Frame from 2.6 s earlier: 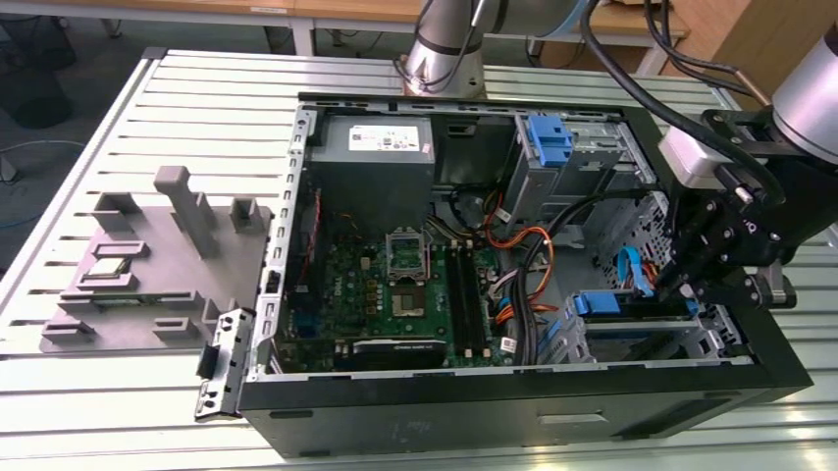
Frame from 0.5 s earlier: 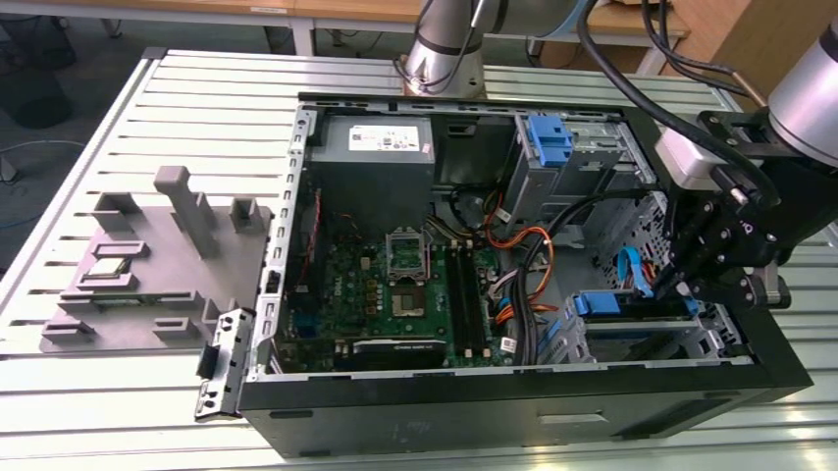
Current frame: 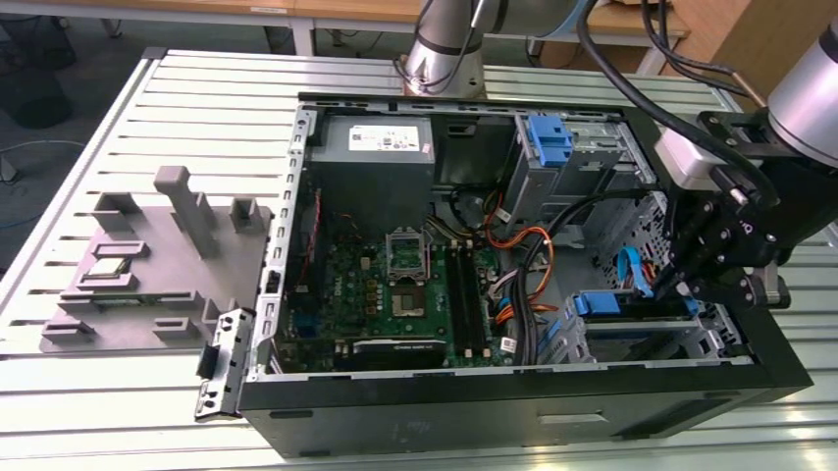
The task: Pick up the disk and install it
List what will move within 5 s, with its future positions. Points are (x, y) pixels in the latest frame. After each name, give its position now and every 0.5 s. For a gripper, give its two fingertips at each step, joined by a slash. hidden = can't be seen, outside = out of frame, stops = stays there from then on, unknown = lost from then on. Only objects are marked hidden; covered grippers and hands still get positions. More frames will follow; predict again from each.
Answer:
gripper: (667, 293)/(671, 299) (667, 294)/(670, 300) (666, 294)/(670, 300) (666, 294)/(669, 301) (665, 293)/(669, 302) (666, 289)/(672, 303) (672, 282)/(679, 296) (680, 274)/(688, 288) stops

